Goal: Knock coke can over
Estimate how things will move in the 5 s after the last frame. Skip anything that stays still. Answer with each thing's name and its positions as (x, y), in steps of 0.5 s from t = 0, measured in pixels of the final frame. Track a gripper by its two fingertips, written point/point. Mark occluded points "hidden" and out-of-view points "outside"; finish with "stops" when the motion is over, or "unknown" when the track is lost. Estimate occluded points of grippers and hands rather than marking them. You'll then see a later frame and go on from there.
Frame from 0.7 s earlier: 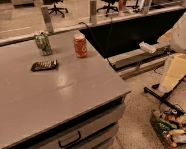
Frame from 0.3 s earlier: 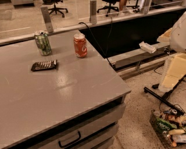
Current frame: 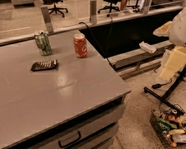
red coke can: (81, 45) (81, 45) (81, 45) (81, 45) (81, 45) (81, 45) (81, 45) (81, 45) (81, 45) (81, 45) (80, 41)
robot gripper: (159, 81)/(154, 33) (140, 57)/(137, 16) (118, 45)/(116, 9) (102, 40)/(101, 8) (98, 40)/(99, 9) (88, 43)/(92, 17) (82, 48)/(88, 25) (78, 52)/(88, 30) (76, 52)/(84, 36) (75, 50)/(80, 40) (75, 47)/(78, 38)

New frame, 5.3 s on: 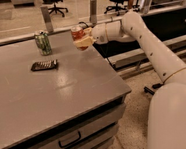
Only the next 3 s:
red coke can: (80, 38) (81, 34) (82, 36) (82, 47) (83, 58) (84, 62) (83, 64)
robot gripper: (75, 44)/(77, 35) (78, 42)/(79, 33) (81, 45)/(80, 35) (82, 57)/(81, 47) (84, 67)/(82, 57) (85, 71)/(83, 61) (85, 74)/(83, 63)

